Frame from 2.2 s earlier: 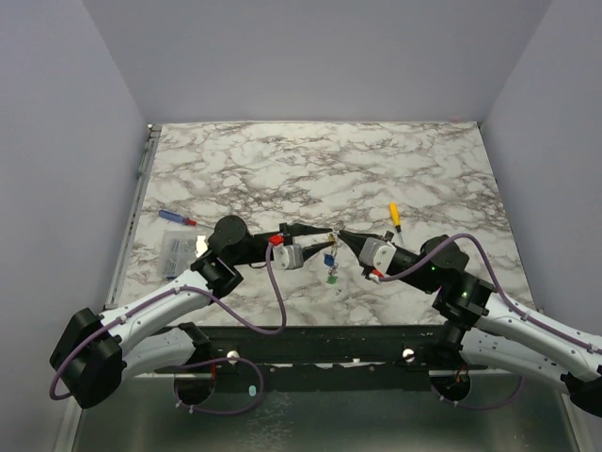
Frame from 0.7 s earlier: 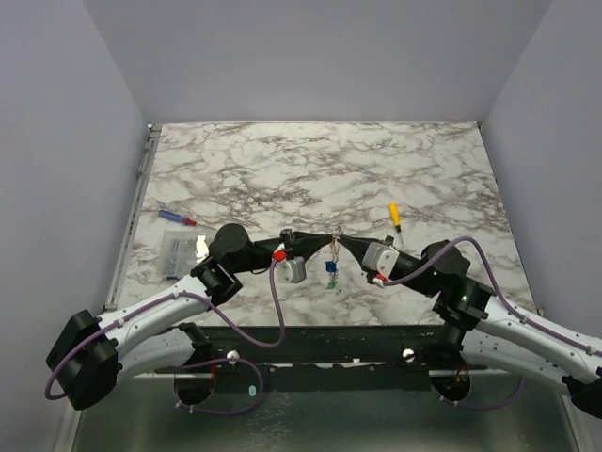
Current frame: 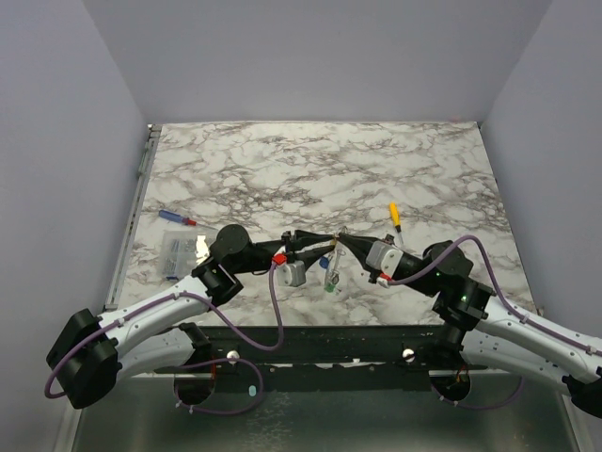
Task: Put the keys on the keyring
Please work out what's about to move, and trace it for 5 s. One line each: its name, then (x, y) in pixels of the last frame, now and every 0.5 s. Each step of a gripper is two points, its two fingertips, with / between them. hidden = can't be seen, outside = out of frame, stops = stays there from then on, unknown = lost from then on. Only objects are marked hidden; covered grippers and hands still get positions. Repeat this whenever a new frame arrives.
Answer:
robot's left gripper: (335, 238)/(336, 247) (333, 236)/(334, 246) (334, 230)/(336, 240) (337, 231)/(339, 240) (338, 237)/(338, 238) (337, 235)/(337, 235) (326, 229)/(326, 229) (329, 238)/(329, 238) (331, 240)/(331, 240) stops
robot's right gripper: (339, 233)/(339, 233) (341, 233)/(341, 233) (340, 234)/(340, 234) (338, 236)/(338, 236) (336, 240)/(336, 240) (335, 246)/(340, 233) (333, 250)/(339, 230) (328, 247)/(332, 231) (328, 244)/(330, 234) stops

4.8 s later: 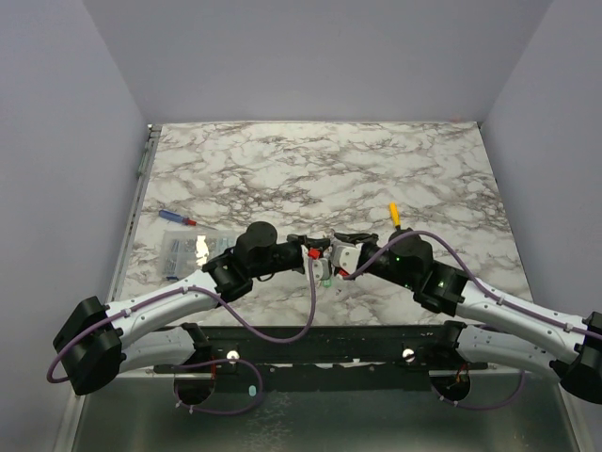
large flat metal keyring: (329, 260) (329, 260) (328, 260) (329, 258) (336, 253) (342, 250) (338, 251) (336, 255) (334, 258) stops
key with green tag: (326, 282) (326, 282) (325, 283) (323, 282) (329, 278) (338, 275) (333, 275) (331, 280) (329, 284) stops
key with black tag: hidden hidden hidden hidden (340, 264) (343, 266) (336, 267) (335, 271) (333, 275) stops
robot's left gripper: (331, 242)/(331, 242) (331, 243)/(331, 243) (330, 242)/(330, 242) (332, 238)/(332, 243) (330, 227)/(334, 243) (326, 223)/(332, 240) (328, 229)/(333, 242) (332, 235)/(335, 246) (334, 239)/(335, 242) stops
robot's right gripper: (332, 243)/(334, 234) (332, 242)/(334, 235) (332, 239)/(332, 238) (334, 238)/(334, 238) (345, 230)/(345, 230) (354, 225)/(354, 225) (347, 232)/(347, 232) (343, 236)/(343, 236) (341, 239)/(341, 239) stops

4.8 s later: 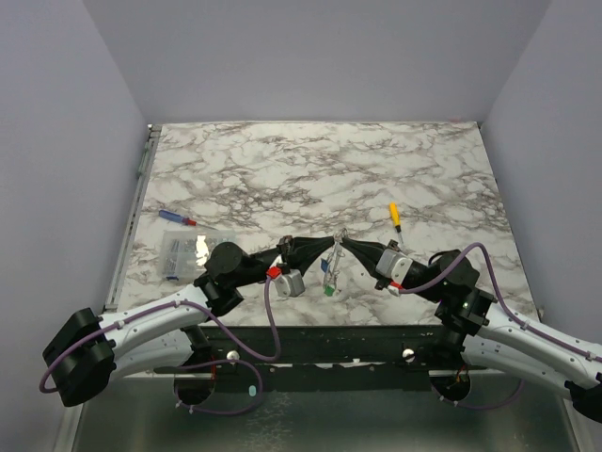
key with blue tag: (325, 266) (325, 266) (324, 268) (327, 272) (325, 272) (327, 263) (332, 269) (333, 271) hidden (337, 263) (334, 264)
key with green tag: (329, 290) (328, 286) (326, 285) (337, 289) (322, 292) (331, 283) (336, 280) (337, 282) (339, 284) (340, 285) (335, 282)
robot's left gripper: (335, 240)/(335, 240) (335, 239)/(336, 244) (333, 237)/(335, 246) (335, 245)/(337, 252) (335, 247)/(335, 247) (331, 237)/(331, 237) (333, 241)/(333, 241) (332, 243)/(332, 243) (333, 243)/(333, 243) (330, 231)/(333, 249) (329, 228)/(334, 245)
robot's right gripper: (341, 240)/(341, 240) (340, 241)/(340, 241) (339, 243)/(339, 243) (337, 249)/(337, 249) (335, 252)/(338, 245) (337, 248)/(342, 233) (333, 248)/(335, 239) (333, 245)/(334, 241) (333, 244)/(333, 244) (340, 239)/(340, 239) (345, 237)/(345, 237)

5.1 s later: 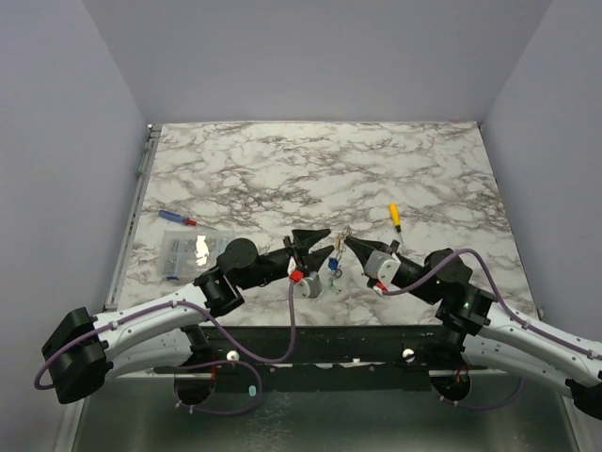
robot's left gripper: (332, 232)/(335, 247) (335, 238)/(337, 248) (336, 241)/(336, 246) (336, 244)/(336, 244) (338, 246)/(338, 246) (338, 246)/(338, 246) (335, 242)/(335, 242) (331, 237)/(331, 237) (329, 232)/(332, 242) (330, 238)/(332, 246) (334, 239)/(336, 252)

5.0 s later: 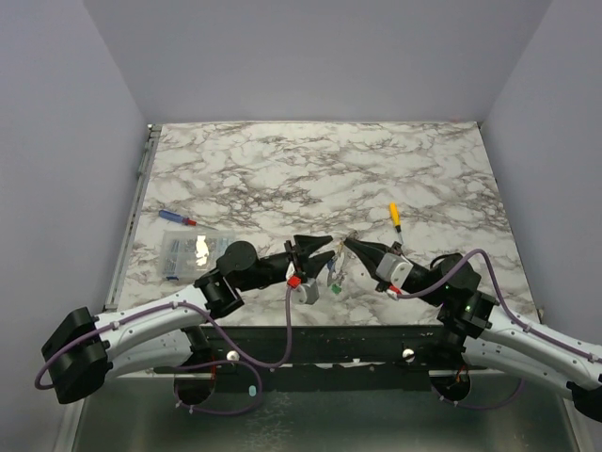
large flat metal keyring: (338, 262) (340, 263) (342, 264) (344, 265) (340, 261) (340, 266) (336, 259) (326, 252) (321, 232) (322, 198) (329, 190)
key with yellow tag: (340, 246) (340, 247) (340, 248) (340, 249) (339, 248) (337, 242) (329, 235) (323, 229) (316, 207) (312, 179) hidden
key with blue tag: (331, 266) (335, 267) (339, 268) (343, 271) (337, 268) (332, 272) (329, 262) hidden hidden (322, 208) (330, 186)
key with green tag: (336, 288) (336, 287) (336, 286) (338, 284) (336, 280) (337, 298) (333, 280) (321, 278) (313, 275) hidden (322, 210)
key with black tag: (340, 279) (342, 277) (344, 276) (347, 274) (339, 276) (339, 287) (337, 272) (326, 269) (325, 271) hidden (318, 211)
robot's left gripper: (334, 239)/(336, 252) (337, 231)/(343, 251) (338, 231)/(344, 254) (341, 236)/(347, 259) (342, 242)/(344, 251) (338, 235)/(341, 243) (330, 226)/(333, 234) (323, 221)/(327, 229) (309, 204)/(313, 211) (303, 165)/(308, 172) (320, 133)/(325, 139)
robot's right gripper: (345, 239)/(345, 239) (346, 237)/(346, 237) (346, 236)/(346, 236) (346, 240)/(346, 240) (346, 241)/(346, 241) (346, 241)/(346, 241) (344, 243)/(345, 240) (341, 247)/(348, 235) (335, 247)/(342, 232) (339, 233)/(348, 217) (381, 230)/(393, 216)

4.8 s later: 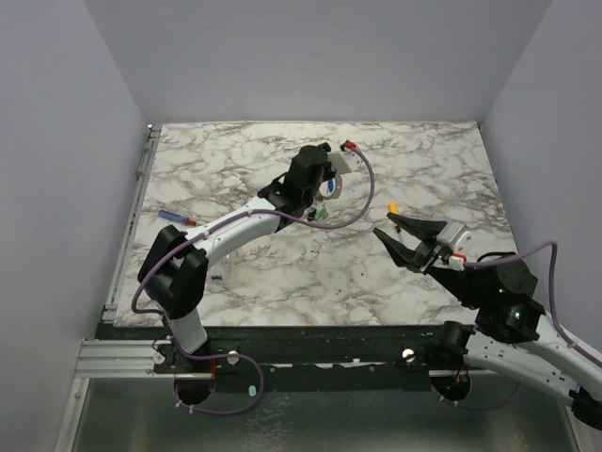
large flat metal keyring: (330, 186) (327, 195) (323, 203) (322, 208) stops
key with blue tag: (330, 186) hidden hidden (287, 206) hidden hidden hidden (287, 206) stops
key with green tag: (322, 215) (323, 202) (323, 189) (329, 187) stops
key with black tag: (311, 216) (328, 205) (344, 193) (354, 199) (357, 203) (357, 203) (357, 203) hidden (357, 203) stops
robot's left gripper: (309, 150)/(314, 156) (329, 115)/(334, 121) (293, 204)/(298, 209) (286, 217)/(291, 222) (274, 210)/(290, 232) (265, 191)/(287, 214) (254, 181)/(287, 195) (244, 180)/(280, 190) (224, 177)/(264, 184) (219, 178)/(259, 183) (219, 178)/(259, 184)
robot's right gripper: (373, 228)/(385, 214) (389, 231)/(402, 219) (389, 234)/(401, 222) (387, 236)/(400, 224) (386, 239)/(400, 226) (369, 239)/(390, 221) (331, 227)/(361, 203) (329, 218)/(361, 206) (369, 171)/(412, 161) (377, 172)/(421, 164) (385, 169)/(430, 165)

